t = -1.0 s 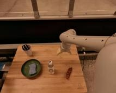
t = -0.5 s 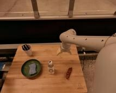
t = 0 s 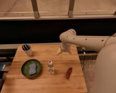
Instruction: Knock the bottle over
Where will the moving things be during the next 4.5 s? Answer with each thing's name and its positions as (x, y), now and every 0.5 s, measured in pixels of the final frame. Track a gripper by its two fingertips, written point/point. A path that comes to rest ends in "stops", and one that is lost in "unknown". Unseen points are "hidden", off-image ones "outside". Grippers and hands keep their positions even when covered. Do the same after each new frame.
small white bottle: (51, 68) (51, 68) (51, 68) (51, 68) (51, 68) (50, 68) (47, 67) (50, 60) (51, 51) (50, 48)
robot's right gripper: (57, 56)/(68, 54) (57, 56)/(68, 54) (57, 56)/(68, 54) (60, 59)/(71, 57) (60, 66)/(73, 63) (56, 70)/(69, 66) (50, 69)/(62, 64) (45, 63)/(57, 58) (51, 57)/(63, 54) (51, 56)/(62, 54)

